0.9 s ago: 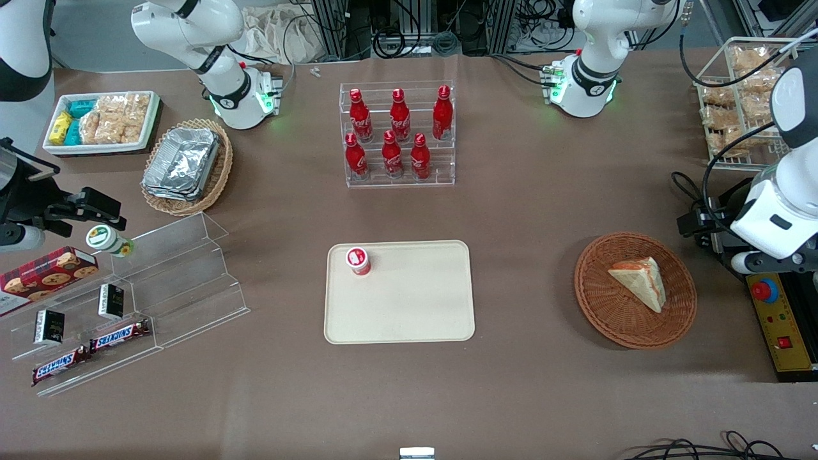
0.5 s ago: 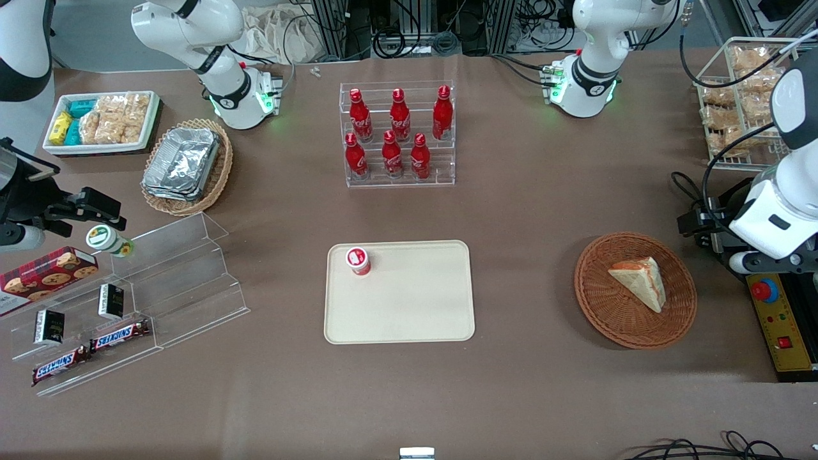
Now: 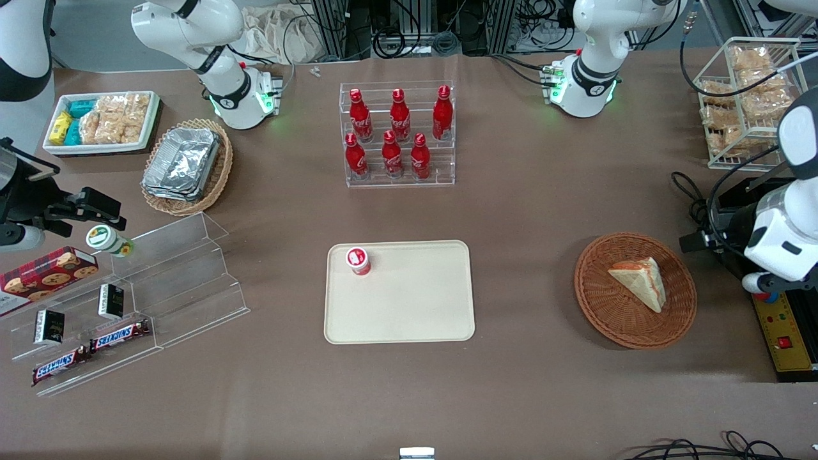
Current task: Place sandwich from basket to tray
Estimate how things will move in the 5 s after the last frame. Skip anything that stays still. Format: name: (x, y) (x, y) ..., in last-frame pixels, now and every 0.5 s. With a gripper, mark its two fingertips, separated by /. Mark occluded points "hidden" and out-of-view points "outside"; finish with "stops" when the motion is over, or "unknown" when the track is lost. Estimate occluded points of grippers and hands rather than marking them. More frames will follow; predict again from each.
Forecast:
triangular sandwich: (640, 281) (640, 281) (640, 281) (640, 281) (640, 281) (654, 275) (648, 266) (575, 252) (507, 258) (458, 276) (452, 285)
gripper: (683, 251)/(729, 242) (660, 270)/(694, 250) (646, 281)/(667, 254) (638, 280)/(657, 253) (634, 281)/(650, 259) (640, 282)/(646, 273) (671, 250)/(677, 244) (601, 220)/(610, 217) (498, 249)/(506, 248) (459, 265)/(466, 264) (451, 274)/(458, 273)

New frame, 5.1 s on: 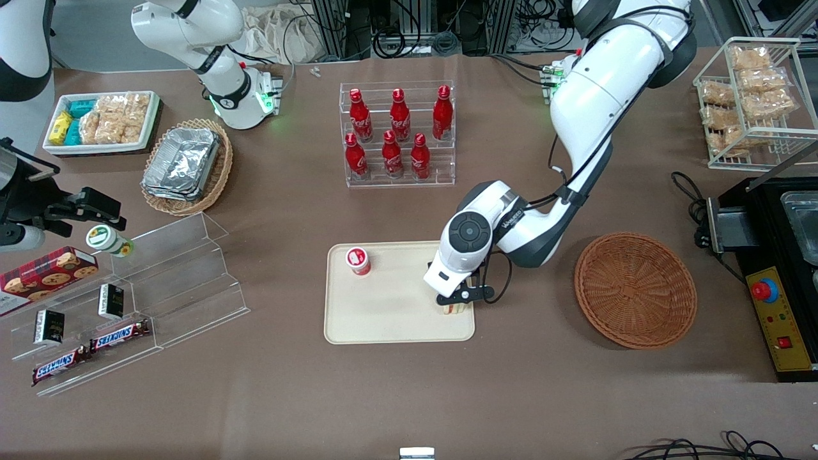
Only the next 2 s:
gripper: (450, 275)/(457, 274) (443, 279)/(463, 276) (450, 283)/(487, 275) (551, 244)/(596, 231) (607, 219)/(654, 206)

